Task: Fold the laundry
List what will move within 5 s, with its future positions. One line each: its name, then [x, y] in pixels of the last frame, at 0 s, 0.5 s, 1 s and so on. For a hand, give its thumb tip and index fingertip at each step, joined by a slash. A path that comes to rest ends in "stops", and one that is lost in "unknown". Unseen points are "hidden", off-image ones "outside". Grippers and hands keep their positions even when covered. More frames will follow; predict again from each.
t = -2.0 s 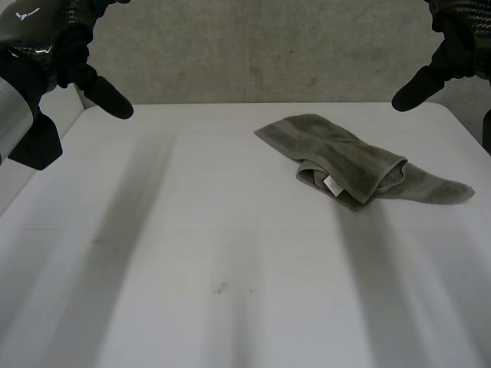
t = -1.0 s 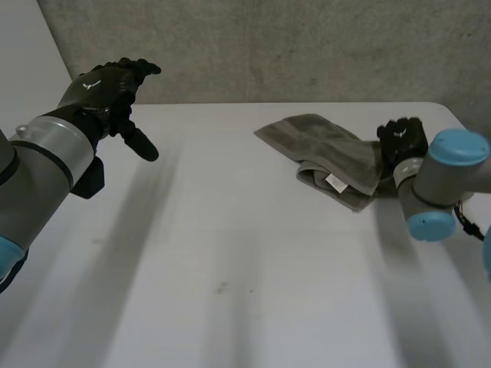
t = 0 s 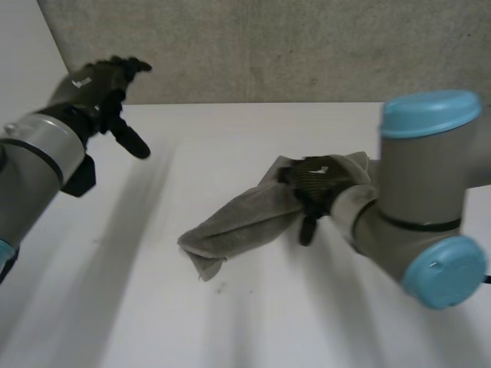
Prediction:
gray towel: [292, 203] [271, 187] [250, 170] [232, 159] [224, 168] [215, 176] [201, 169] [199, 167] [196, 169] [204, 156] [282, 138]
left hand: [146, 153]/[150, 67] [155, 120]/[164, 57] [165, 88]/[178, 46] [171, 59]/[187, 34] [160, 47]/[177, 23] [150, 35]/[167, 11] [148, 32]/[167, 9] [152, 40]/[170, 18] [153, 48]/[170, 25] [144, 46]/[161, 26] [129, 85]/[143, 67]
right hand: [305, 241]/[281, 176] [318, 245]/[299, 182] [331, 248]/[318, 187] [338, 258]/[327, 198] [320, 296]/[300, 233] [302, 333]/[272, 268] [239, 296]/[220, 231] [262, 266]/[247, 211] [252, 260]/[244, 209] [250, 209]/[252, 183] [364, 106]/[352, 81]

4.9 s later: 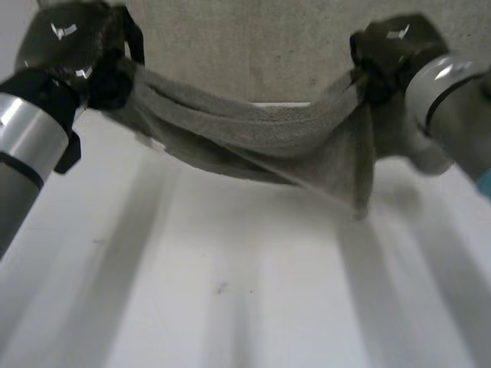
gray towel: [284, 134] [276, 151] [267, 169] [255, 184] [228, 192] [201, 199] [237, 218] [243, 130] [239, 96] [247, 147] [253, 188]
left hand: [125, 83]/[140, 64] [143, 96]/[159, 76] [162, 109]/[177, 89] [175, 117]/[191, 97] [168, 109]/[183, 90] [160, 101]/[175, 84] [147, 184]/[159, 168] outside outside outside [109, 191]/[117, 179]
right hand: [368, 92]/[357, 71] [346, 160]/[331, 124] [323, 228]/[306, 178] [300, 278]/[281, 219] [275, 253]/[261, 208] [250, 229]/[241, 198] [325, 210]/[307, 184] outside outside outside [359, 232]/[353, 202]

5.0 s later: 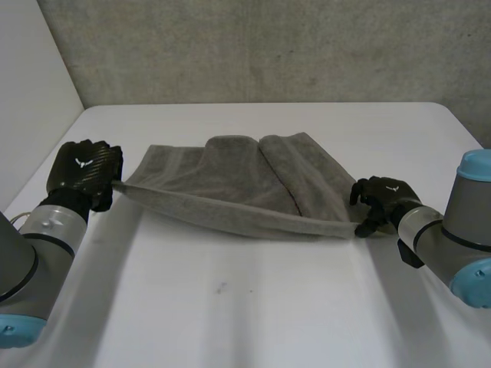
gray towel: [253, 188] [255, 194] [263, 224] [253, 226] [234, 84] [232, 165] [242, 207] [239, 210] [236, 205] [238, 208] [240, 207]
left hand: [109, 191]/[117, 179] [104, 205]/[113, 191] [96, 247]/[109, 232] [124, 201]/[139, 182] [75, 27]/[80, 8] [117, 190]/[125, 176] [89, 219]/[105, 200] [100, 191]/[115, 173] [115, 166]/[132, 120] [122, 179]/[138, 109] [128, 190]/[140, 116]
right hand: [359, 232]/[353, 202] [387, 211]/[380, 198] [435, 246]/[409, 222] [364, 180]/[351, 161] [385, 17]/[380, 4] [330, 192]/[315, 174] [364, 214]/[348, 196] [344, 188]/[331, 171] [342, 163]/[328, 120] [374, 197]/[362, 149] [398, 223]/[392, 195]

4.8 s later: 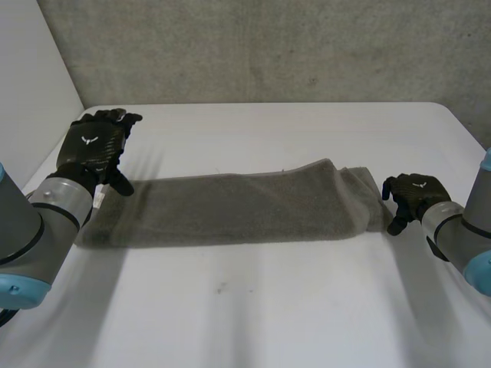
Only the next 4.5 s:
gray towel: [238, 208] [246, 206] [296, 212] [283, 217] [272, 219] [272, 219] [261, 218] [246, 218] [246, 221] [247, 225]
left hand: [129, 191]/[140, 117] [128, 190]/[138, 115] [126, 186]/[137, 110] [127, 187]/[138, 110] [156, 198]/[173, 123] [189, 213]/[211, 140] [180, 203]/[199, 127] [168, 187]/[182, 107] [183, 200]/[195, 124] [198, 214]/[208, 141]
right hand: [392, 232]/[385, 198] [410, 205]/[407, 188] [376, 129]/[365, 107] [273, 174]/[252, 140] [272, 213]/[252, 162] [339, 225]/[329, 182] [289, 236]/[275, 213] [214, 239]/[190, 208] [244, 218]/[223, 171] [275, 197]/[255, 134]

